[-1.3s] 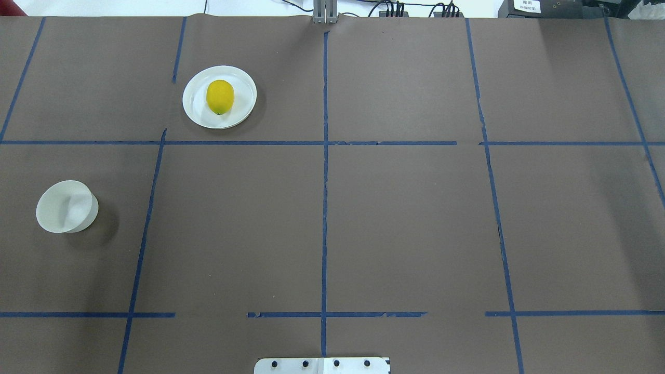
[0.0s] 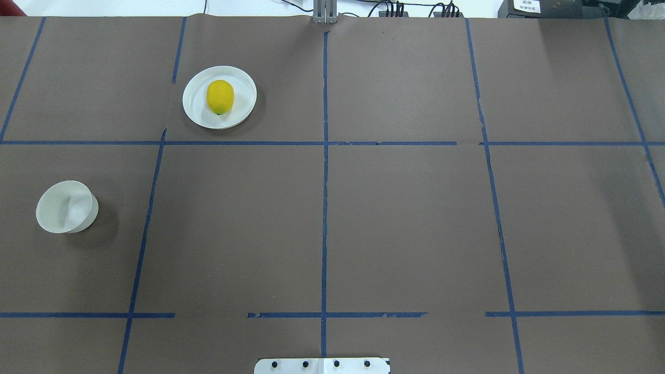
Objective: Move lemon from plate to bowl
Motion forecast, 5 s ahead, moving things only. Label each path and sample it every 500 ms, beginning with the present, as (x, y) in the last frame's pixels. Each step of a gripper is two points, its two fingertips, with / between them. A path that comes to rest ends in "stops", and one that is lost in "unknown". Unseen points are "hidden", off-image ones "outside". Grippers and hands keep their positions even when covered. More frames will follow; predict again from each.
yellow lemon: (220, 97) (220, 97) (220, 97) (220, 97) (220, 97) (218, 93) (204, 79) (124, 101) (56, 140) (26, 178) (45, 197)
robot's left gripper: outside (50, 58)/(88, 69) (150, 71)/(188, 75) (198, 83)/(233, 84) (204, 96)/(238, 96) (205, 98)/(235, 98) (198, 80)/(223, 79) (122, 84)/(152, 88) (27, 146)/(59, 153) (14, 175)/(46, 178) (37, 195)/(67, 197)

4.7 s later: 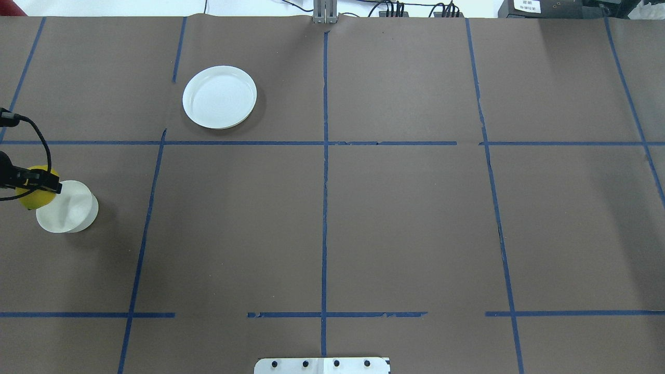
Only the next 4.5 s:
yellow lemon: (37, 188) (49, 202) (51, 208) (63, 211) stops
robot's left gripper: (25, 185)/(56, 187) (40, 201)/(69, 203) (41, 206)/(70, 208) (35, 206)/(76, 209) (16, 189)/(56, 195) outside outside outside outside outside

